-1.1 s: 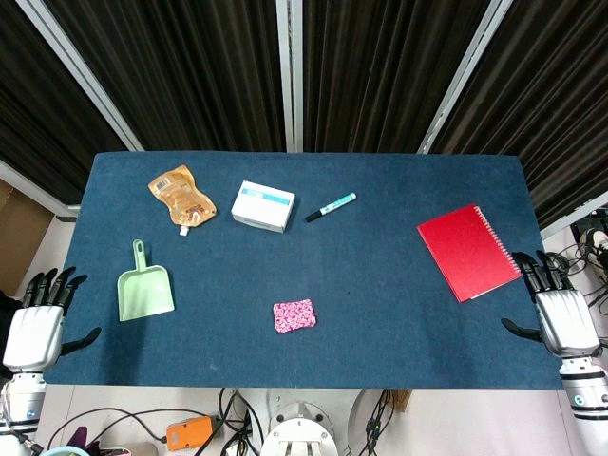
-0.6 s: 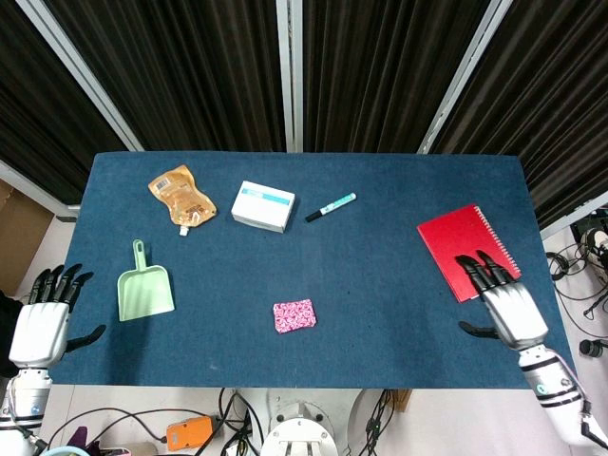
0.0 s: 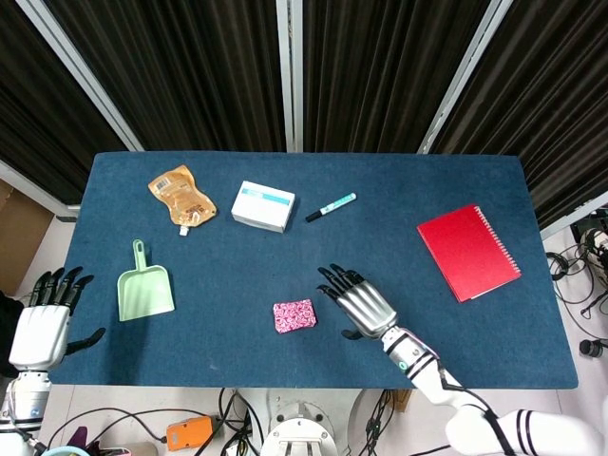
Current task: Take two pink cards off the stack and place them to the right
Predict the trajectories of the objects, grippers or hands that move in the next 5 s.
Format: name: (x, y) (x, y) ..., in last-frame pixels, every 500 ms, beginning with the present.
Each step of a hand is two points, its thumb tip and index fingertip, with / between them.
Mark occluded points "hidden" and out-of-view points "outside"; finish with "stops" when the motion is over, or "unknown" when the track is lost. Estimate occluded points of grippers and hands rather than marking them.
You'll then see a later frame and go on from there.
pink patterned card: (295, 315) (295, 315) (293, 314) (292, 313) (308, 297) (361, 263) stops
right robot hand: (342, 333)/(317, 287) (305, 332)/(286, 294) (301, 327)/(286, 294) (299, 325)/(286, 292) (314, 310)/(303, 278) (364, 278)/(360, 246) (369, 281)/(361, 244) (338, 305)/(322, 269) (304, 325)/(286, 292) stops

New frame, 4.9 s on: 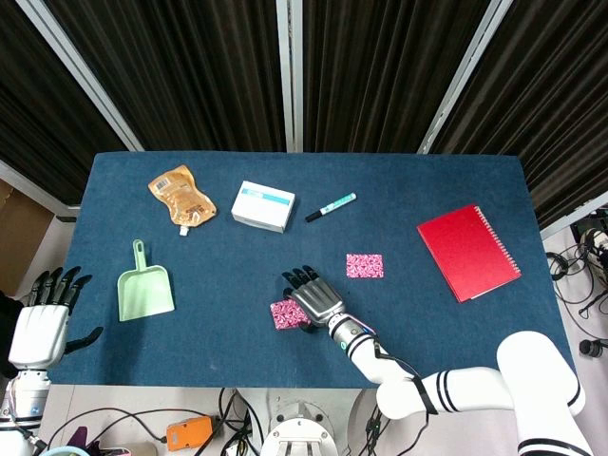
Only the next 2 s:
pink patterned card: (291, 313) (309, 301) (368, 293) (371, 298) (371, 298)
right robot hand: (299, 324)/(284, 294) (313, 316)/(303, 284) (373, 310)/(363, 276) (381, 313)/(367, 284) (430, 288)/(425, 246)

